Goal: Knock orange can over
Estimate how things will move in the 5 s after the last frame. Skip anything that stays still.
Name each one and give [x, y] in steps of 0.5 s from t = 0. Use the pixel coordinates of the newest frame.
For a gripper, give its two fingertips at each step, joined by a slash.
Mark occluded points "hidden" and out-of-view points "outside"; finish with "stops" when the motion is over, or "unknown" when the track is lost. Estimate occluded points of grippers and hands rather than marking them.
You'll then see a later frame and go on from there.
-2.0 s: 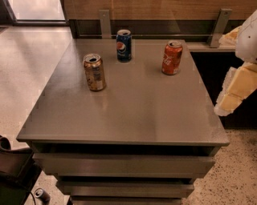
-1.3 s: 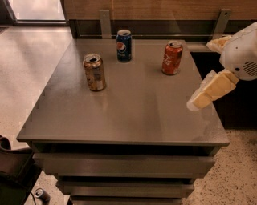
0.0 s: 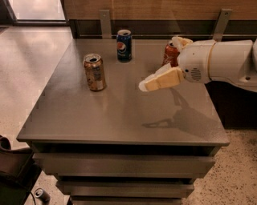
robot gripper: [141, 87]/[174, 40] [134, 87]/[167, 43] [127, 88]/[159, 47] [118, 90]/[150, 51] [109, 89]/[141, 52] [103, 87]/[134, 51] [97, 84]/[128, 50] [91, 85]/[123, 51] [85, 86]/[118, 52] [81, 87]/[115, 54] [82, 82]/[106, 58]

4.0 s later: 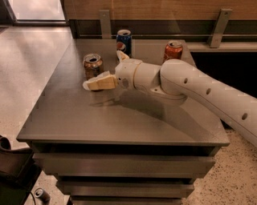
orange can: [95, 72] [95, 72] [95, 72] [94, 73] [92, 73] [91, 74] [94, 71] [97, 65] [101, 64] [108, 65] [114, 68]
robot gripper: [85, 86]/[118, 52] [81, 87]/[115, 54] [82, 82]/[106, 58] [84, 76]/[97, 62] [83, 76]/[95, 63] [82, 77]/[94, 64] [84, 74]/[95, 61] [87, 69]/[97, 57] [91, 68]/[100, 56] [98, 71]/[106, 59] [104, 74]/[112, 62]

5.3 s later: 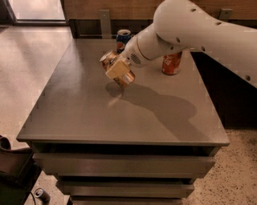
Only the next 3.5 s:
orange can: [118, 69] [121, 70] [121, 75] [117, 82] [115, 83] [115, 83] [116, 82] [117, 81]
robot gripper: [108, 76]/[115, 63] [111, 77]/[118, 65] [112, 82]/[118, 70] [109, 91]/[115, 77] [108, 92]/[114, 79] [108, 92]/[114, 79] [110, 91]/[115, 78] [107, 95]/[116, 73]

